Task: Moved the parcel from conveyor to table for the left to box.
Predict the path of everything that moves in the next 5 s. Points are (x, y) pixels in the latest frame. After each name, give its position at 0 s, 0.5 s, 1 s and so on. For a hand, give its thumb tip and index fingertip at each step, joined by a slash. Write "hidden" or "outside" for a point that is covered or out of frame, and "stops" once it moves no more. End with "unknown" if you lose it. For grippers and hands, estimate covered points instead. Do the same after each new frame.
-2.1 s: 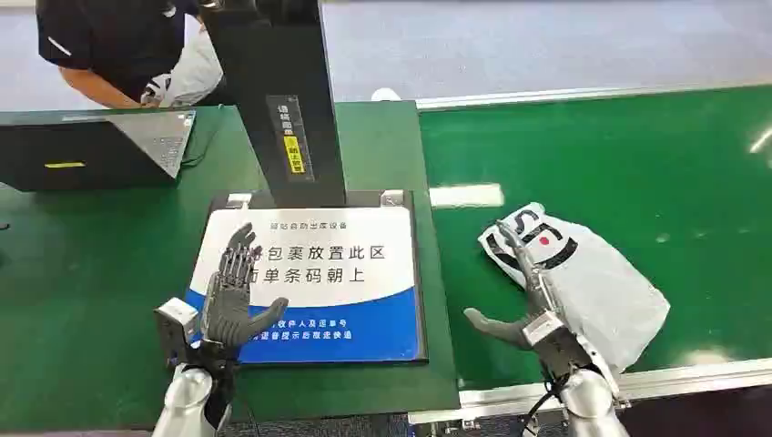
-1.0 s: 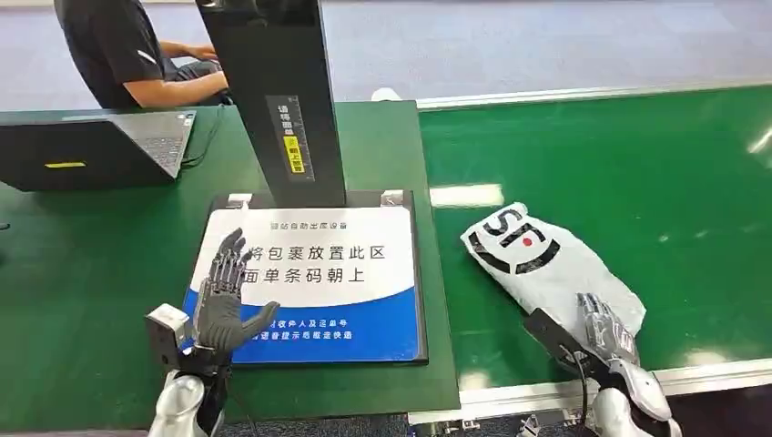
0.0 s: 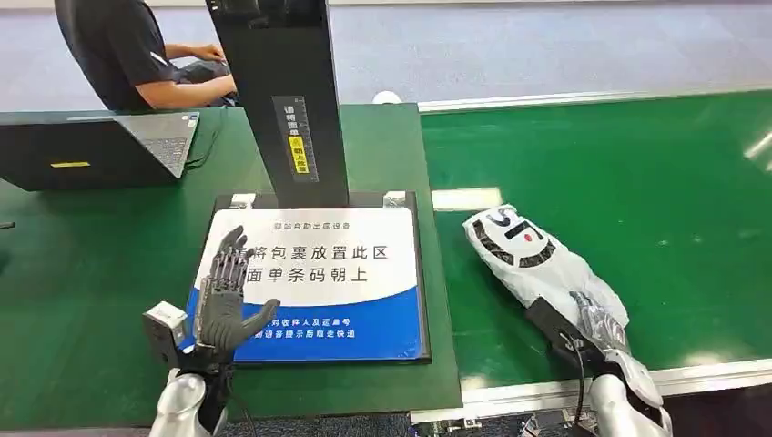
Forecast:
white SF parcel bag: (546, 274) (542, 276) (549, 263) (560, 232) (531, 206) (437, 235) (365, 273) (348, 277) (331, 259) (331, 247) (332, 250)
left robot hand: (276, 302)/(242, 227) (279, 305)/(245, 228) (277, 307)/(243, 230) (279, 305)/(243, 228) (281, 295)/(241, 218) (267, 278)/(219, 200) (252, 266)/(197, 188) (255, 266)/(202, 186) (265, 264)/(214, 182) (270, 264)/(220, 180) (271, 269)/(221, 186)
right robot hand: (556, 326)/(571, 292) (566, 321)/(576, 300) (574, 318)/(586, 293) (595, 310)/(609, 271) (590, 299)/(593, 247) (508, 298)/(499, 254) (435, 299)/(422, 266) (415, 284)/(401, 260) (393, 256)/(375, 232) (388, 252)/(364, 219) (405, 270)/(388, 221)
human hand on the left: (244, 77)/(257, 87) (233, 80)/(242, 93) (209, 89)/(214, 100) (189, 101)/(192, 110) (160, 109)/(166, 119) (142, 110)/(144, 121) (141, 109)/(137, 121) (148, 106)/(142, 117) (157, 103)/(150, 113) stops
human hand on the right: (218, 56)/(227, 60) (225, 59)/(234, 68) (221, 80)/(227, 90) (210, 96)/(214, 106) (202, 103)/(201, 112) (204, 106)/(204, 116) (207, 107)/(210, 118) outside outside outside outside

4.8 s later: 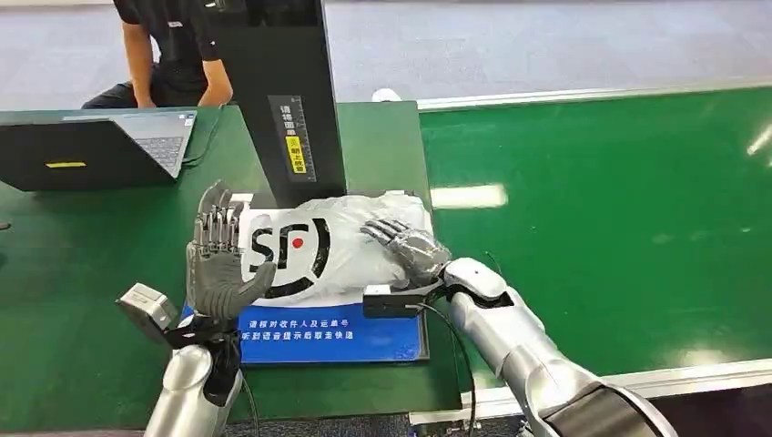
white SF parcel bag: (333, 250) (330, 251) (328, 251) (328, 251) (328, 251) (326, 252) (317, 254) (308, 257) stops
left robot hand: (271, 264)/(221, 181) (271, 276)/(221, 194) (276, 289)/(230, 206) (307, 301)/(270, 216) (339, 304)/(306, 222) (339, 311)/(318, 238) (320, 299)/(305, 253) (301, 287)/(292, 267) (296, 286)/(290, 272) (294, 292)/(285, 259) (298, 297)/(286, 248)
right robot hand: (388, 263)/(362, 228) (429, 281)/(428, 211) (468, 299)/(489, 204) (493, 317)/(523, 232) (491, 319)/(523, 237) (490, 321)/(521, 240) (491, 324)/(522, 243) (492, 328)/(522, 247) stops

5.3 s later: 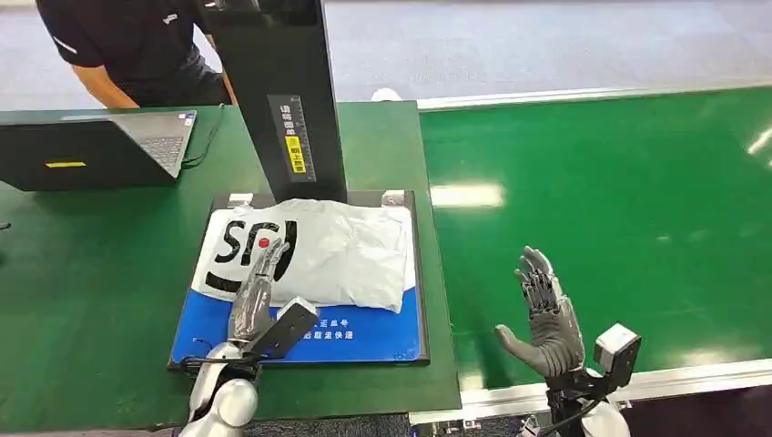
white SF parcel bag: (304, 255) (304, 255) (304, 255) (304, 255) (310, 266) (247, 250) (171, 233) (113, 242) (56, 250) (99, 249) (133, 256)
left robot hand: (302, 301)/(287, 243) (297, 302)/(271, 240) (295, 300)/(273, 239) (292, 299)/(279, 238) (285, 288)/(285, 255) (226, 272)/(224, 249) (156, 263)/(148, 241) (90, 279)/(74, 258) (24, 296)/(0, 275) (133, 288)/(92, 249) (184, 274)/(159, 221)
human hand on the left: (144, 112)/(147, 123) (144, 112)/(147, 123) (144, 112)/(147, 123) (144, 113)/(147, 124) (144, 113)/(147, 124) (142, 113)/(146, 124) (142, 110)/(144, 121) (144, 101)/(143, 111) (147, 92)/(141, 100) (160, 103)/(143, 119) (159, 104)/(140, 120)

